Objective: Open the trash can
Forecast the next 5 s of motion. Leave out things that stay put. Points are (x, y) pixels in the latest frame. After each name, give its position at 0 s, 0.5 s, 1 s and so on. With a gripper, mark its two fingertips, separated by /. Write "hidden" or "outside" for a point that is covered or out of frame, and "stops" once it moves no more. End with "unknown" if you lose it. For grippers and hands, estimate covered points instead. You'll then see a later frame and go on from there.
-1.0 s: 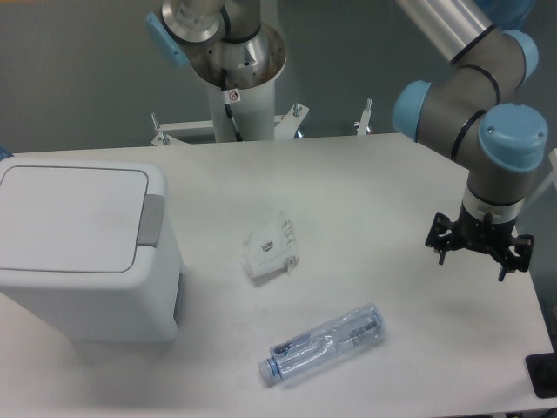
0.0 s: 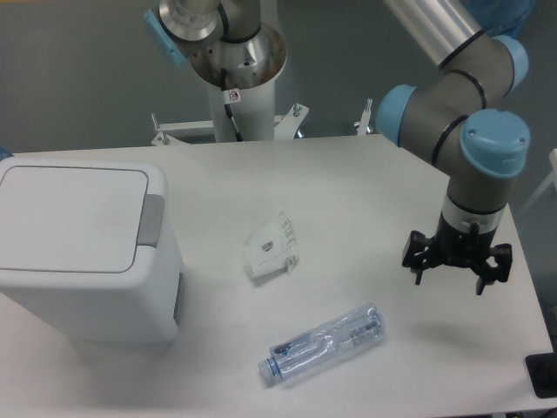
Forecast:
white trash can lid: (70, 219) (70, 219) (70, 219) (70, 219) (70, 219) (70, 219) (70, 219) (52, 208) (20, 189) (5, 186) (4, 195)
gripper: (489, 285)/(432, 276) (426, 297)/(365, 290) (368, 287)/(304, 278) (286, 253)/(218, 243) (227, 224)/(159, 211) (222, 225)/(155, 213) (215, 235)/(150, 224) (225, 234)/(160, 224) (225, 232)/(162, 223) (226, 233)/(162, 224) (251, 229)/(183, 221)

